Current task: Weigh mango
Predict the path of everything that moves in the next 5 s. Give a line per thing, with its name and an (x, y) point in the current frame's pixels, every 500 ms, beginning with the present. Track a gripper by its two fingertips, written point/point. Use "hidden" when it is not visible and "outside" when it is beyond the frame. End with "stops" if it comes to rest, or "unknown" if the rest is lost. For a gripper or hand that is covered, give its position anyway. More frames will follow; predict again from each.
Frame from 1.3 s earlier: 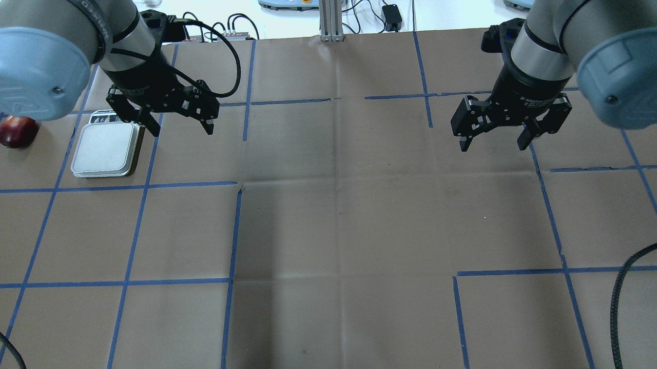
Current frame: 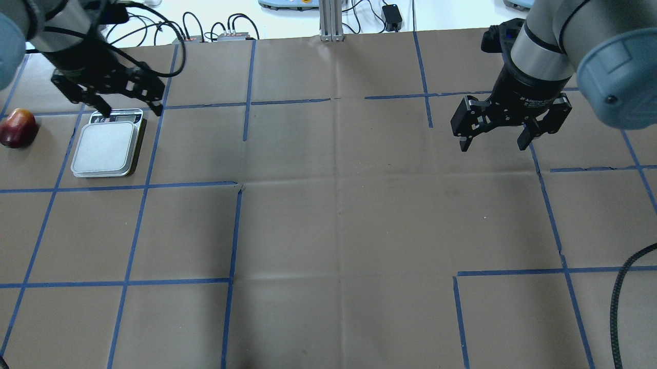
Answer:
red mango: (17, 129) (17, 129) (17, 129) (17, 129) (17, 129) (16, 127) (11, 120) (20, 114) (62, 121) (76, 125) (89, 130)
robot's left gripper: (112, 113)/(159, 112) outside/(40, 108) outside outside outside/(28, 120) (11, 125)/(32, 126) outside/(20, 118) (7, 113)/(31, 111) (75, 124)/(98, 123) (91, 133)/(115, 131) (68, 110)/(103, 110)

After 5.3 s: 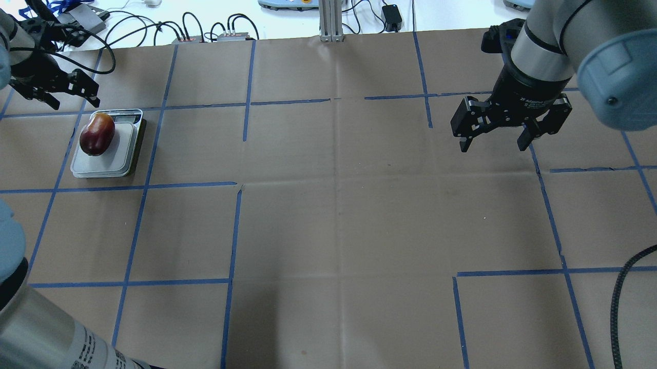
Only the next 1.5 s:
robot's left gripper: (57, 99)/(96, 96) (102, 91)/(148, 85) (162, 104)/(210, 102) (165, 114)/(214, 113)

